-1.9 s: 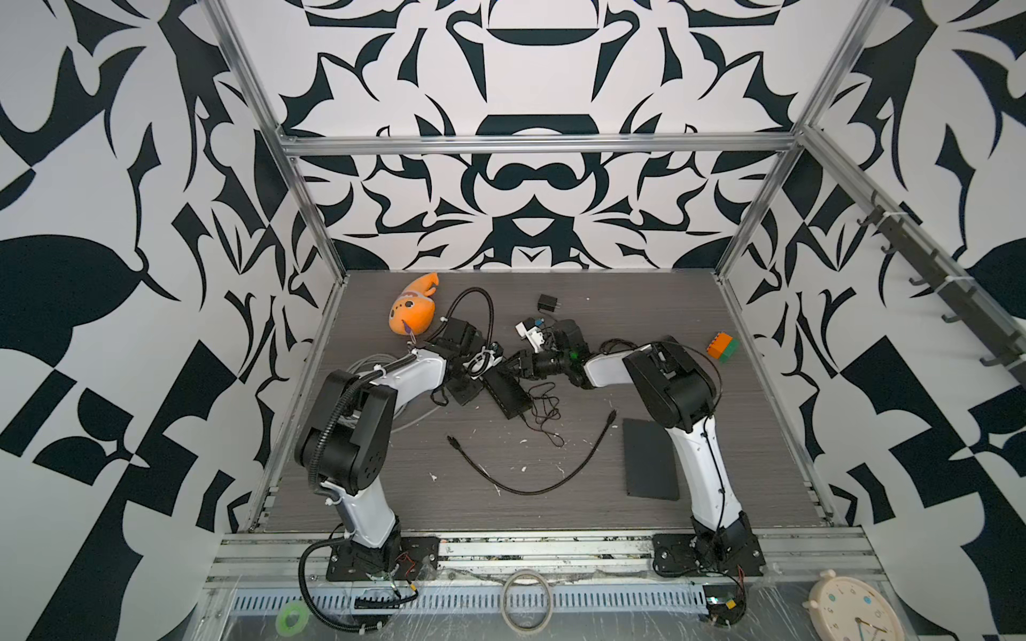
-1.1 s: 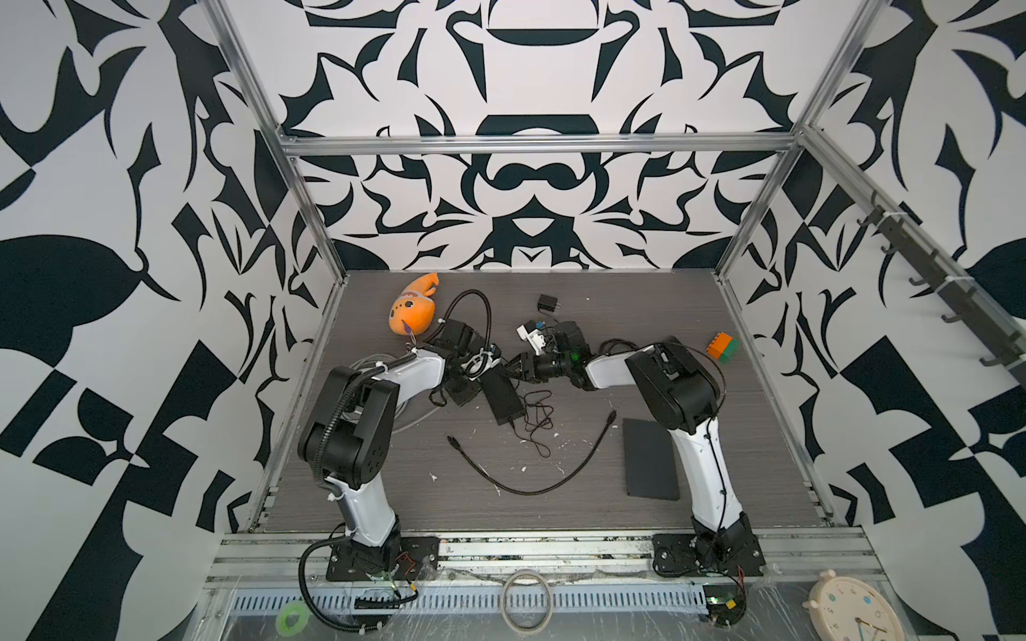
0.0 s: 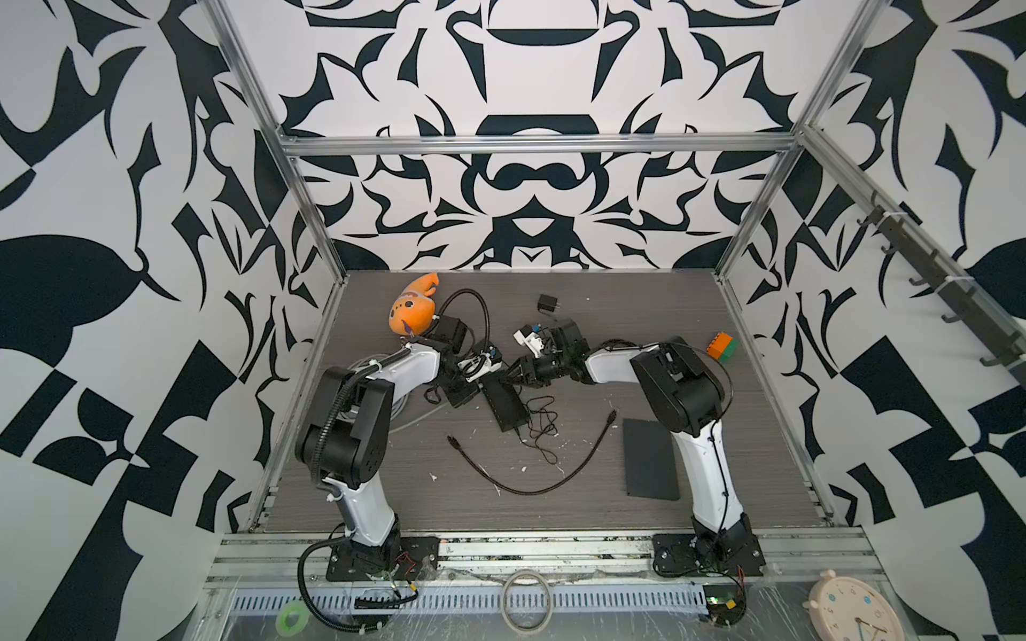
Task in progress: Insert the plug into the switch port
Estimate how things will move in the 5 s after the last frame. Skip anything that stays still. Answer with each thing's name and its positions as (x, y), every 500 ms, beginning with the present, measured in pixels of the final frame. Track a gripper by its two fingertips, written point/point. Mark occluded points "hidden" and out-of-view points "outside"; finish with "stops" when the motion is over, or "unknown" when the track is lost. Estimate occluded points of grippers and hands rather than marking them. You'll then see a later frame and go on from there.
robot's left gripper: (473, 394)/(473, 395) (470, 392)/(471, 394) (457, 389)/(458, 390) (479, 367)/(480, 368) (487, 377)/(488, 379) (487, 378)/(487, 380) (485, 376)/(486, 377) (486, 373)/(486, 375) (481, 377)/(484, 388) stops
robot's right gripper: (500, 380)/(506, 382) (500, 383)/(506, 385) (502, 381)/(508, 383) (509, 356)/(516, 358) (510, 358)/(516, 366) (496, 360)/(502, 369) (493, 363)/(498, 371) (492, 367)/(494, 370) (495, 369)/(496, 371) stops

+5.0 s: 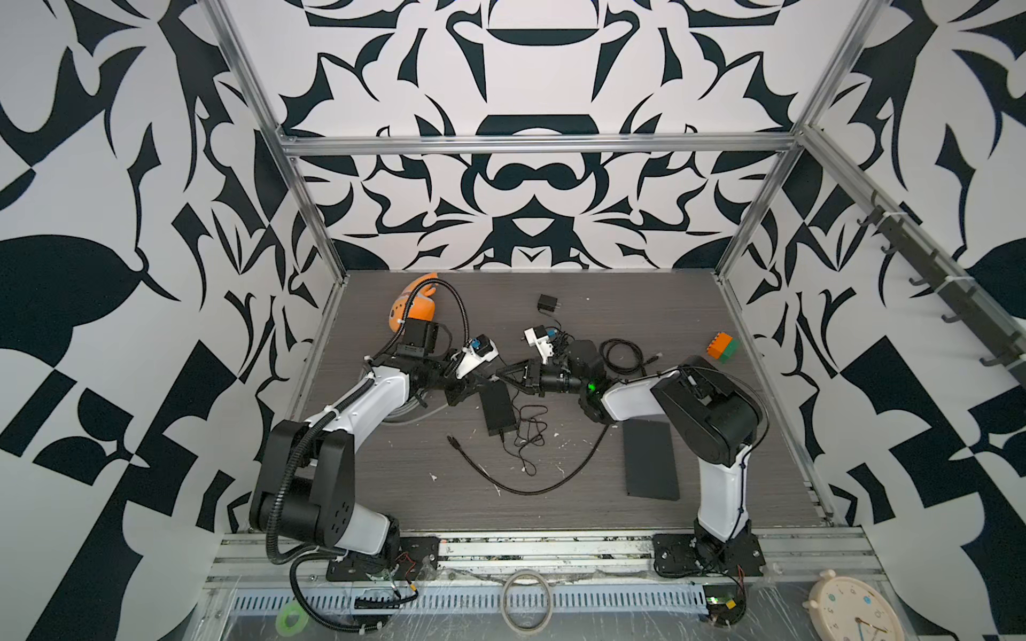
robot's right gripper: (498, 375)/(499, 375) (498, 375)/(499, 376) (498, 375)/(498, 375) (498, 375)/(498, 376) (523, 362)/(528, 364) (511, 379)/(517, 380) (516, 374)/(522, 374) (517, 371)/(521, 369) (506, 381)/(508, 378) (499, 378)/(501, 376) (498, 368)/(501, 368)

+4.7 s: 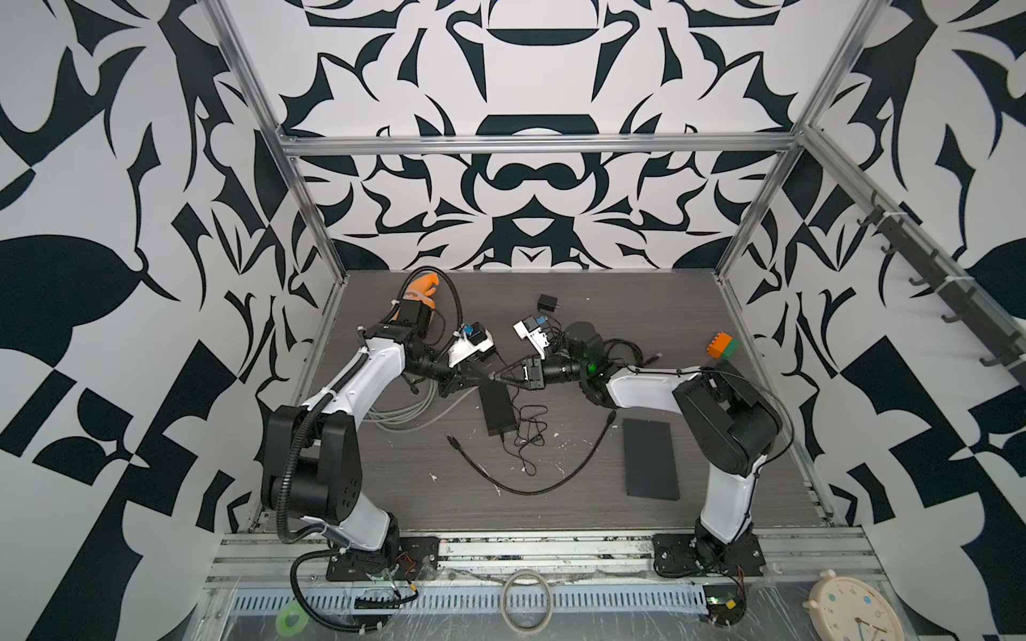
coiled gray ethernet cable: (410, 396) (410, 394) (409, 393) (409, 393) (409, 393) (409, 393) (409, 393) (406, 388) (402, 382) (396, 373) (396, 372)
robot's left gripper: (489, 381)/(489, 382) (491, 388)/(491, 390) (490, 389)/(490, 392) (489, 389)/(489, 391) (489, 389)/(489, 391) (489, 389)/(489, 391) (482, 397)/(483, 404) (480, 400)/(481, 401) (479, 397)/(479, 399) (477, 392)/(477, 394) (478, 388)/(478, 389)

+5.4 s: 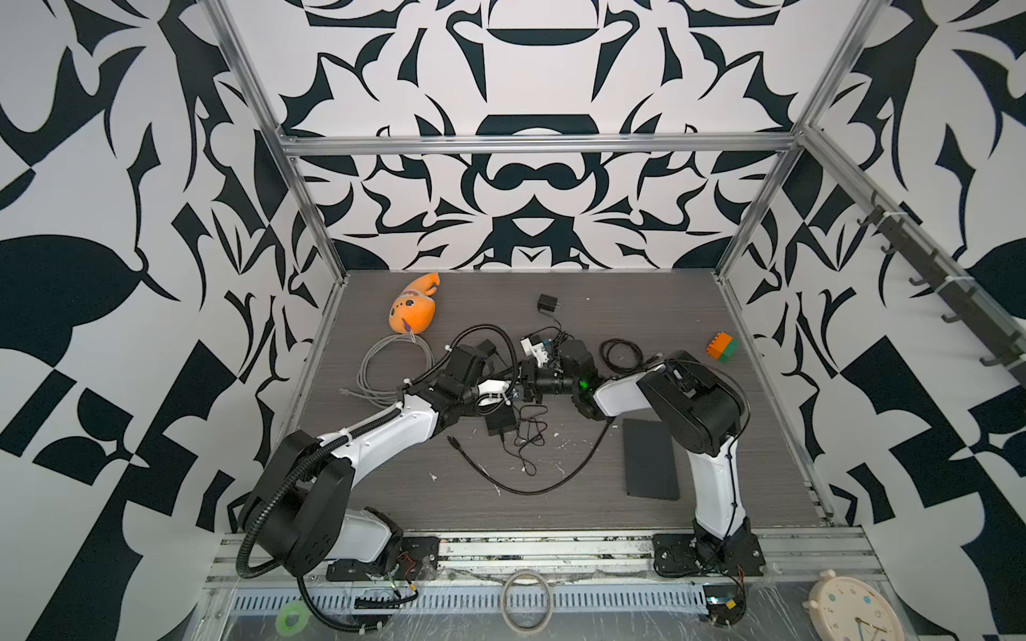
coiled gray ethernet cable: (396, 372) (396, 372) (396, 372) (408, 379) (413, 385) (414, 386) (414, 386) (414, 386) (412, 384) (406, 377) (404, 375)
robot's left gripper: (480, 382)/(480, 383) (481, 379)/(481, 380) (481, 381)/(481, 383) (481, 384)/(481, 385) (485, 393)/(485, 394) (485, 393)/(485, 394) (485, 393)/(485, 394) (485, 393)/(485, 394) (482, 387)/(484, 395) (484, 373)/(488, 384) (488, 358)/(492, 368)
robot's right gripper: (494, 380)/(497, 386) (493, 379)/(494, 381) (494, 378)/(497, 384) (510, 381)/(515, 377) (508, 389)/(511, 378) (499, 385)/(500, 373) (490, 383)/(490, 371) (490, 384)/(490, 377) (491, 379)/(492, 378) (494, 364)/(495, 364) (496, 363)/(496, 363)

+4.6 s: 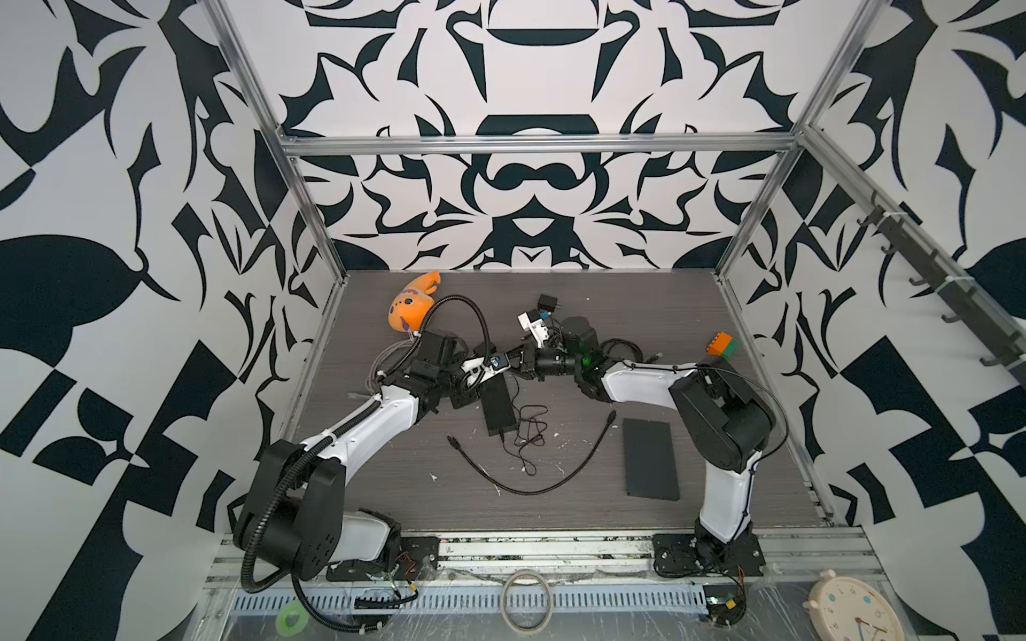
robot's left gripper: (484, 372)/(488, 382) (489, 358)/(493, 367) (493, 365)/(493, 367) (485, 380)/(485, 381) (472, 401)/(473, 403) (464, 420)/(464, 421) (466, 421)/(467, 423) (473, 416)/(474, 417) (476, 412)/(477, 413) stops
robot's right gripper: (495, 363)/(495, 363) (496, 363)/(496, 363) (497, 363)/(497, 364) (515, 353)/(519, 357) (509, 383)/(518, 384) (499, 398)/(510, 398) (497, 398)/(508, 398) (495, 397)/(506, 397) (496, 395)/(507, 394) (502, 392)/(511, 391) (518, 394)/(529, 394)

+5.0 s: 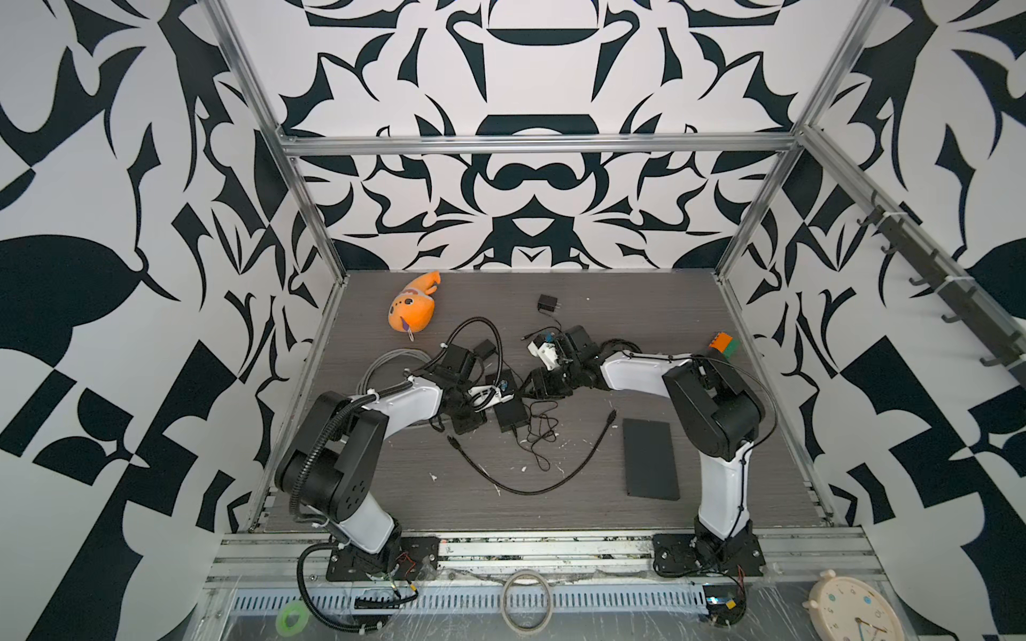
thin black power cord: (537, 426) (539, 426) (541, 425) (550, 419) (556, 416) (556, 417) (556, 419) (553, 423) (547, 427) (542, 430) (537, 433)
robot's left gripper: (482, 415)/(483, 416) (483, 417)/(483, 418) (486, 414)/(486, 415) (490, 417)/(490, 418) (494, 428)/(495, 430) (498, 436)/(499, 438) (499, 430)/(499, 431) (496, 425)/(497, 427) (493, 421)/(494, 423) (489, 422)/(490, 423) (492, 406)/(493, 408)
robot's right gripper: (518, 394)/(529, 394) (515, 399)/(525, 399) (512, 399)/(522, 400) (511, 399)/(521, 399) (511, 400)/(521, 400) (513, 401)/(523, 401) (516, 403)/(526, 404) (518, 407)/(529, 407) (517, 407)/(527, 408) (512, 411)/(521, 412) (512, 413)/(518, 416)

